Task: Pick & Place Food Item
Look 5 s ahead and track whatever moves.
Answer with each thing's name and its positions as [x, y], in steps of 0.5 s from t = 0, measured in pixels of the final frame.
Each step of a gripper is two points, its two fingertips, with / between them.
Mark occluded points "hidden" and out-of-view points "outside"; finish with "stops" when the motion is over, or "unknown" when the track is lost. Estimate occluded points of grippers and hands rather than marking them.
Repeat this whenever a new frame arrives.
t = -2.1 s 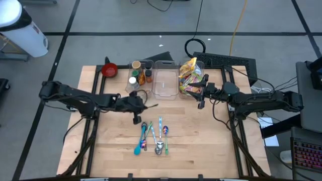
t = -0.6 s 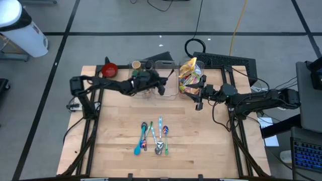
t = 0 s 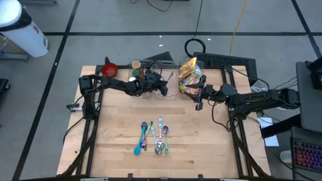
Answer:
small purple-bowled spoon: [167, 80] [167, 86] stops
dark metal spoon: [145, 135] [145, 135] [145, 135] [145, 135] [145, 135] [145, 135] [145, 135] [145, 134] [145, 134] [148, 132] [152, 122]
large iridescent spoon: [146, 136] [146, 136] [146, 136] [146, 136] [146, 136] [146, 136] [146, 136] [146, 135] [147, 134] [150, 134] [155, 134]
robot's left gripper: [167, 82]/[168, 83] [166, 81]/[167, 82] [163, 92]/[164, 97] [148, 120]/[146, 126] [142, 120]/[141, 126] [142, 118]/[142, 124] [145, 121]/[144, 126] [144, 122]/[144, 125] [146, 122]/[145, 122] [149, 120]/[149, 120] [151, 111]/[151, 111]

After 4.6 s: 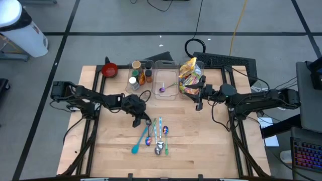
dark metal spoon: [148, 131] [153, 120] [158, 115] [160, 108] [160, 104] [159, 104] [160, 103] [161, 101] [163, 91] [166, 82] [168, 82]
large iridescent spoon: [150, 134] [156, 134] stops
robot's left gripper: [149, 119]/[149, 119] [152, 109]/[152, 109] [156, 103]/[156, 104] [157, 98]/[157, 98] [156, 96]/[156, 97] [155, 96]/[155, 97] [155, 96]/[155, 97] [151, 99]/[151, 101] [141, 87]/[141, 89] [142, 88]/[143, 89] [144, 87]/[144, 89]
robot's right gripper: [184, 92]/[185, 86] [184, 92]/[185, 86] [184, 92]/[185, 86] [171, 103]/[172, 95] [159, 109]/[159, 101] [157, 107]/[157, 103] [158, 104]/[158, 104] [160, 102]/[160, 102] [161, 90]/[161, 90] [165, 83]/[165, 83] [168, 85]/[168, 85]

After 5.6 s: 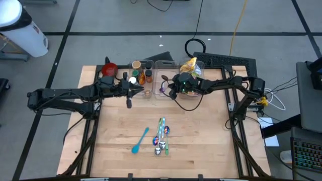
slim iridescent spoon: [167, 138] [167, 138] [167, 139] [167, 140] [167, 141] [166, 142] [166, 144] [165, 141] [163, 137] [163, 132] [164, 123]
large iridescent spoon: [157, 134] [157, 134] [157, 134] [157, 134] [157, 134] [157, 134] [156, 134] [153, 134] [151, 134] stops
short silver spoon: [158, 142] [158, 142] [158, 142] [158, 142] [158, 142] [158, 142] [158, 142] [157, 142] [153, 141] [150, 141] [150, 141]
robot's right gripper: [168, 85]/[168, 85] [166, 86]/[168, 83] [163, 92]/[165, 88] [164, 124]/[163, 119] [168, 132]/[166, 126] [169, 133]/[167, 126] [167, 138]/[164, 131] [164, 134]/[162, 128] [164, 132]/[163, 129] [166, 129]/[166, 129] [166, 123]/[166, 123]

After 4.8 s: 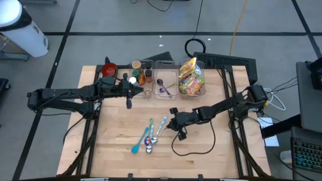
slim iridescent spoon: [164, 130] [164, 112] [171, 96] [174, 82] [172, 75] [169, 79] [168, 83] [168, 86] stops
robot's left gripper: [144, 89]/[144, 90] [144, 89]/[144, 90] [144, 88]/[144, 90] [144, 88]/[144, 90] [144, 89]/[144, 90] [144, 89]/[144, 90] [144, 89]/[144, 90] [144, 89]/[144, 90] [144, 89]/[144, 90] [145, 98]/[145, 99] [142, 122]/[140, 127]
robot's right gripper: [166, 127]/[166, 127] [167, 111]/[167, 111] [176, 94]/[176, 94] [183, 83]/[183, 83] [178, 80]/[178, 80] [176, 83]/[177, 83] [176, 85]/[176, 85] [175, 84]/[176, 84] [174, 85]/[177, 83] [173, 88]/[175, 85] [173, 90]/[175, 86]

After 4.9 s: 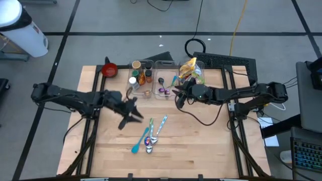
teal plastic spoon: [139, 142] [139, 142] [139, 142] [139, 137] [137, 134] [135, 132] [134, 131] [132, 130] [131, 128] [133, 126] [139, 124]
robot's left gripper: [144, 117]/[143, 120] [137, 136]/[133, 144] [143, 140]/[139, 148] [141, 134]/[138, 142] [137, 125]/[136, 133] [133, 126]/[136, 133] [128, 125]/[131, 131] [125, 124]/[129, 130] [129, 125]/[130, 127] [130, 125]/[131, 126] [140, 125]/[140, 126]

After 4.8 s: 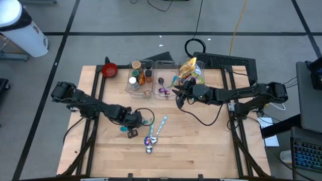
teal plastic spoon: [133, 125] [146, 123] [153, 111] [156, 92] [161, 83] [164, 74] [166, 76] [166, 77] [170, 81] [172, 84] [174, 85]
robot's left gripper: [135, 125]/[135, 126] [150, 124]/[150, 125] [163, 115]/[163, 115] [168, 91]/[168, 91] [167, 74]/[167, 74] [165, 72]/[166, 73] [165, 73]/[166, 74] [168, 74]/[169, 75] [166, 73]/[168, 74] [166, 75]/[168, 77] [164, 83]/[164, 85]
robot's right gripper: [172, 89]/[174, 86] [173, 89]/[175, 86] [181, 91]/[183, 87] [189, 87]/[191, 84] stops

